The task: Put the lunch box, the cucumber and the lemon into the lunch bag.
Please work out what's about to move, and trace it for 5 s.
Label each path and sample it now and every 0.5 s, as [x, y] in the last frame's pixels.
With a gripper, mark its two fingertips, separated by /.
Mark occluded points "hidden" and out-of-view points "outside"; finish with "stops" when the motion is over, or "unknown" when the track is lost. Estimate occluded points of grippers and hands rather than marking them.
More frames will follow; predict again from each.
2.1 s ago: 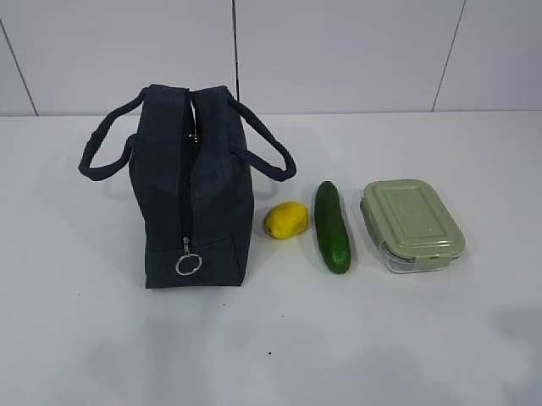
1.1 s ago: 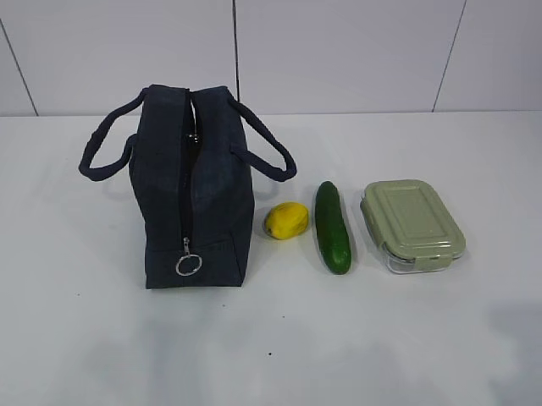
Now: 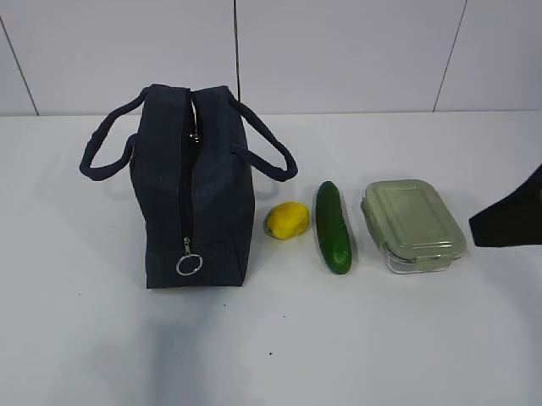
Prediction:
green-lidded lunch box: [413, 225] [413, 225] [413, 225] [413, 225] [413, 225] [413, 225] [413, 225] [410, 226] [399, 229] [390, 234] [390, 236]
green cucumber: [332, 227] [332, 227] [332, 227] [332, 227] [332, 227] [332, 227] [332, 227] [331, 227] [327, 226] [322, 226] [318, 226]
robot's right gripper: [477, 236]/[496, 235] [480, 209]/[494, 217] [484, 214]/[495, 220] [495, 198]/[504, 208] [472, 186]/[486, 201] [446, 198]/[461, 208] [434, 213]/[449, 223] [417, 222]/[431, 233] [412, 224]/[424, 235] stops

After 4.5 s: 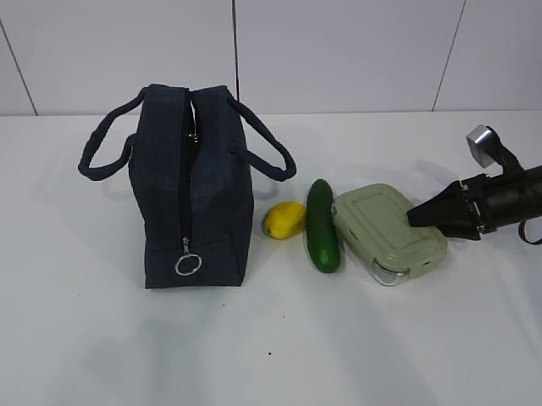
navy lunch bag: [191, 186] [191, 186] [191, 186] [191, 186] [191, 186] [190, 186] [178, 190] [165, 191] [162, 191] stops
green-lidded lunch box: [390, 233] [390, 236] [390, 237] [390, 237] [390, 237] [390, 237] [390, 237] [388, 234] [387, 229] [391, 219] [391, 208]
robot's left gripper: outside outside outside outside/[9, 188] [120, 144]/[143, 144] [133, 157]/[154, 156] [125, 169]/[126, 169] [114, 159]/[116, 159] [111, 160]/[112, 161] [110, 161]/[112, 162] [109, 164]/[111, 165]
robot's right gripper: [414, 227]/[422, 235] [413, 227]/[421, 235] [413, 227]/[421, 235] [413, 227]/[421, 236] [413, 227]/[421, 236] [413, 227]/[421, 235] [413, 227]/[421, 236] [412, 225]/[421, 235] [411, 219]/[419, 231] [413, 208]/[423, 221] [414, 194]/[424, 208]

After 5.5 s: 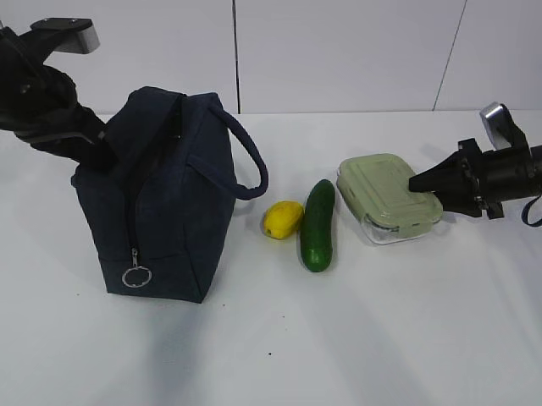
navy lunch bag: [159, 194] [152, 195] [104, 171] [98, 171] [106, 173] [124, 181] [117, 185] [119, 191] [133, 199] [140, 206] [141, 209]
green-lidded lunch box: [390, 198] [382, 161] [334, 140] [298, 115] [242, 91] [223, 108] [227, 148] [218, 168] [196, 171] [181, 185] [166, 201]
robot's left gripper: [109, 165]/[110, 166] [93, 168]/[94, 168] [66, 129]/[67, 130] [66, 130]/[67, 130] [74, 131]/[75, 132] [112, 136]/[114, 137] [126, 135]/[127, 135] [145, 140]/[147, 141] [161, 147]/[163, 148] [178, 158]/[180, 158] [181, 158]/[183, 158]
robot's right gripper: [413, 187]/[422, 201] [408, 153]/[417, 167] [358, 128]/[367, 143] [329, 101]/[338, 117] [269, 75]/[279, 92] [254, 86]/[265, 103] [257, 129]/[269, 142] [242, 151]/[254, 164] [217, 146]/[228, 159] [202, 160]/[213, 173] [173, 172]/[186, 181]

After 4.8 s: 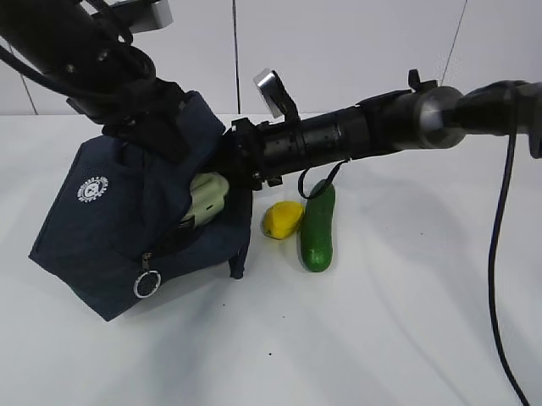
green-lidded lunch box: [172, 194] [160, 209] [150, 223] [147, 227] stops
robot's left gripper: [181, 158]/[183, 158] [185, 162]/[186, 162] [187, 170]/[189, 170] [184, 171]/[186, 171] [184, 171]/[186, 171] [184, 171]/[186, 171] [182, 171]/[184, 171] stops
robot's right gripper: [190, 164]/[202, 176] [164, 177]/[179, 185] [165, 206]/[179, 213] [162, 205]/[177, 214] [203, 181]/[216, 191] [275, 129]/[289, 141] [314, 127]/[335, 135] [314, 162]/[342, 163] [314, 177]/[342, 182] [303, 187]/[330, 193] [299, 201]/[326, 208]

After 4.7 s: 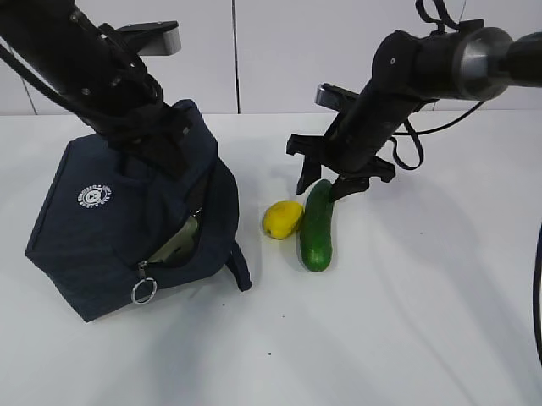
navy lunch bag: [135, 214] [135, 214] [135, 214] [135, 214] [136, 211] [138, 208] [139, 207] stops
green-lidded lunch box: [146, 228] [146, 228] [146, 228] [146, 228] [148, 225] [150, 222] [150, 222] [152, 221] stops
green cucumber: [317, 226] [320, 229] [323, 214] [302, 185] [273, 186] [244, 189] [208, 192] [186, 197] [174, 205] hidden hidden
robot's left gripper: [179, 171]/[181, 171] [179, 172]/[181, 172] [179, 172]/[180, 173] [178, 173]/[180, 173] [180, 157]/[181, 157] [180, 157]/[181, 157] [180, 156]/[182, 157] [182, 155]/[183, 155] stops
robot's right gripper: [301, 190]/[328, 197] [301, 202]/[326, 209] [308, 197]/[323, 199] [282, 158]/[296, 161] [236, 144]/[248, 150] [221, 153]/[231, 161] [189, 148]/[197, 158] [164, 141]/[170, 152] [154, 144]/[164, 160] [161, 147]/[174, 168] [233, 128]/[248, 146]

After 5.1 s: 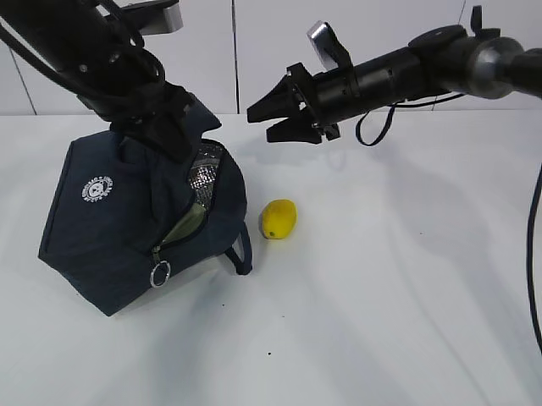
yellow lemon: [279, 219] [279, 219] [279, 219] [279, 219] [279, 219] [278, 219] [278, 220] [254, 196] [221, 165] hidden hidden
robot's right gripper: [248, 118]/[263, 136] [289, 165]/[314, 171] [274, 195]/[303, 195] [276, 210]/[306, 210] [265, 198]/[295, 201] [263, 208]/[292, 212] [267, 215]/[289, 218] [261, 183]/[278, 186] [215, 150]/[229, 158] [169, 157]/[181, 168] [167, 155]/[186, 173]

